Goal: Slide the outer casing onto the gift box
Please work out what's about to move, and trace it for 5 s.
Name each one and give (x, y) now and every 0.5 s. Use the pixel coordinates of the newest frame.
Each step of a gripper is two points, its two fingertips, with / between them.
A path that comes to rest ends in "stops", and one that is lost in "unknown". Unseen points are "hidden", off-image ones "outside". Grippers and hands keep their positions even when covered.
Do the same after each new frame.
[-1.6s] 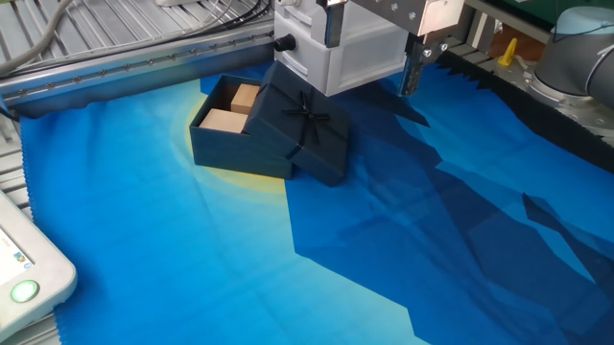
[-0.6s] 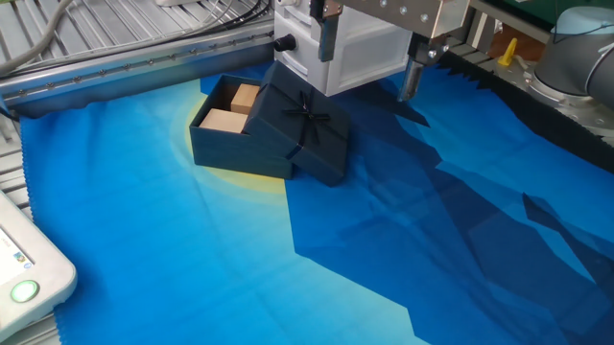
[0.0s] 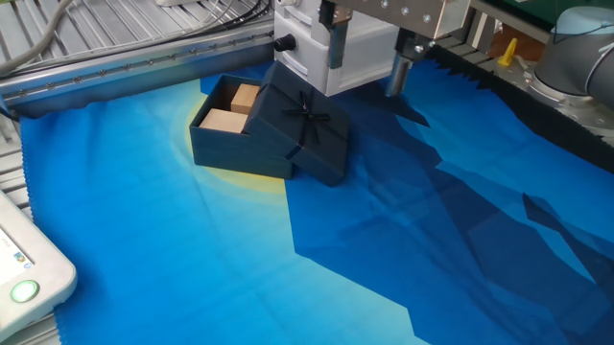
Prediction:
robot gripper: (335, 67)/(392, 95) (337, 71)/(378, 90) (339, 75)/(364, 85) (341, 78)/(352, 81) (335, 79)/(346, 83) (330, 80)/(341, 84) (341, 89)/(350, 93) (342, 93)/(351, 96) (340, 98)/(349, 101) (322, 90)/(333, 94) (315, 84)/(326, 88)

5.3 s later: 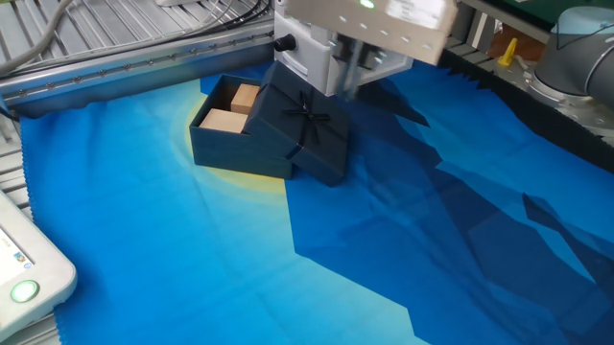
robot gripper: (339, 95)/(350, 98) (368, 112)/(380, 115) (357, 105)/(368, 109) (330, 84)/(341, 89) (305, 60)/(315, 66) (287, 46)/(296, 50) (265, 67)/(274, 72) (242, 89)/(252, 94) (249, 116)/(259, 121) (290, 162)/(301, 167) (328, 200)/(339, 204)

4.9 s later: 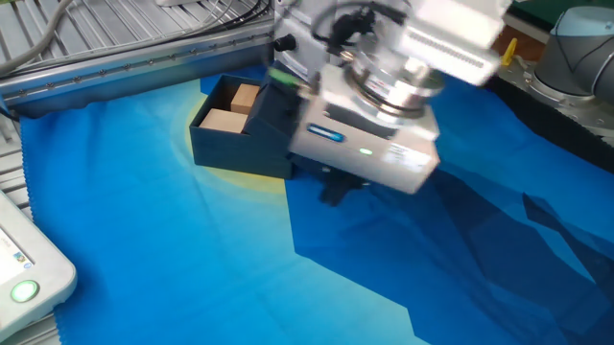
robot gripper: (322, 199)/(334, 204) (350, 201)/(362, 205) (356, 185)/(367, 188) (355, 172)/(366, 173) (353, 161)/(364, 163) (352, 154)/(363, 156) (348, 155)/(359, 157) (346, 152)/(357, 155) (344, 150)/(356, 152) (349, 155)/(360, 158) (348, 163)/(359, 165)

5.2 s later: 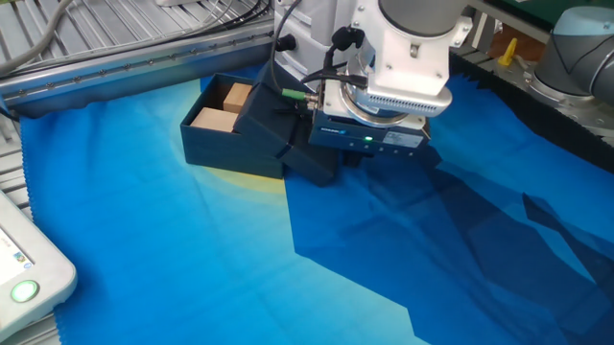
dark gift box lid with bow: (290, 123) (287, 122) (280, 119) (275, 119) (274, 119) (274, 119) (272, 118) (269, 118) (268, 118) stops
dark gift box base: (238, 127) (236, 127) (230, 125) (226, 125) (226, 125) (226, 125) (224, 124) (222, 124) stops
robot gripper: (345, 165)/(356, 167) (338, 160)/(349, 163) (331, 153)/(342, 156) (324, 144)/(334, 147) (324, 149)/(335, 152) (327, 160)/(338, 163) (323, 156)/(334, 158) (318, 150)/(328, 153) (316, 151)/(326, 154) (316, 161)/(327, 164) (312, 170)/(322, 172)

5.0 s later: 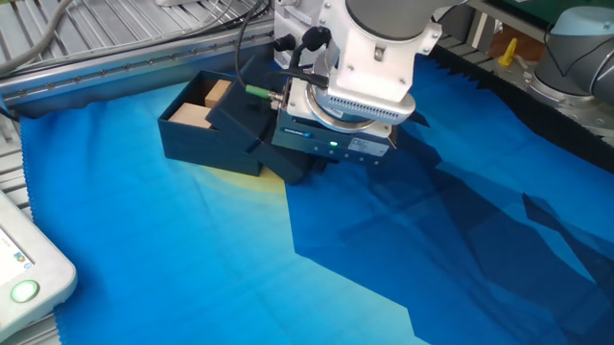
dark gift box base: (218, 123) (207, 120) stops
robot gripper: (312, 170)/(322, 172) (302, 161)/(313, 165) (297, 151)/(308, 154) (302, 156)/(313, 160) (309, 165)/(320, 169) (317, 173)/(327, 178) (308, 168)/(319, 172) (294, 163)/(303, 168) (293, 165)/(304, 170) (291, 152)/(301, 156) (291, 133)/(299, 138)

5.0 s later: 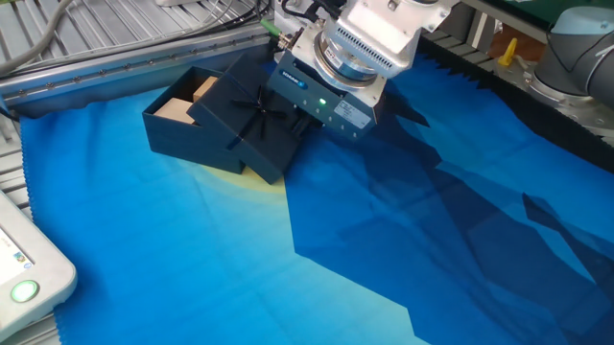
dark gift box lid with bow: (251, 117) (251, 117) (251, 117) (251, 117) (251, 117) (251, 117) (250, 117) (240, 116) (228, 112) (214, 107) (203, 104)
dark gift box base: (203, 120) (203, 120) (203, 120) (203, 120) (203, 120) (203, 120) (202, 120) (193, 118) (181, 117) stops
robot gripper: (291, 133)/(299, 138) (297, 137)/(307, 142) (306, 146)/(317, 149) (304, 150)/(315, 153) (303, 149)/(312, 153) (305, 147)/(315, 150) (303, 144)/(312, 148) (295, 140)/(304, 144) (286, 131)/(296, 136) (275, 119)/(285, 124) (267, 112)/(276, 118)

